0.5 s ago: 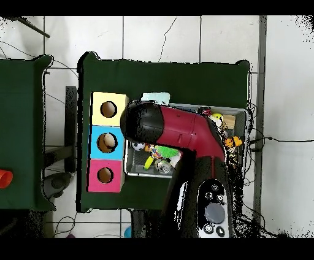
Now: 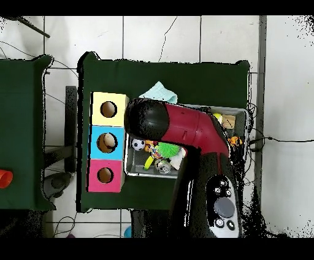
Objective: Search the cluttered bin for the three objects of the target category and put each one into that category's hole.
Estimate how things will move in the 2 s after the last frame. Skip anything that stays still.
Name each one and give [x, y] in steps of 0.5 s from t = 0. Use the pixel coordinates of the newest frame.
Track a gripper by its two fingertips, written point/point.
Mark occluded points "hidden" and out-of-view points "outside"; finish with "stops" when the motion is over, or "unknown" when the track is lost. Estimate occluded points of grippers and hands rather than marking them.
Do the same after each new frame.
gripper: [148, 104]/[159, 107] [163, 105]/[174, 109] [170, 116]/[181, 119] [159, 119]/[169, 120] [146, 120]/[156, 120]

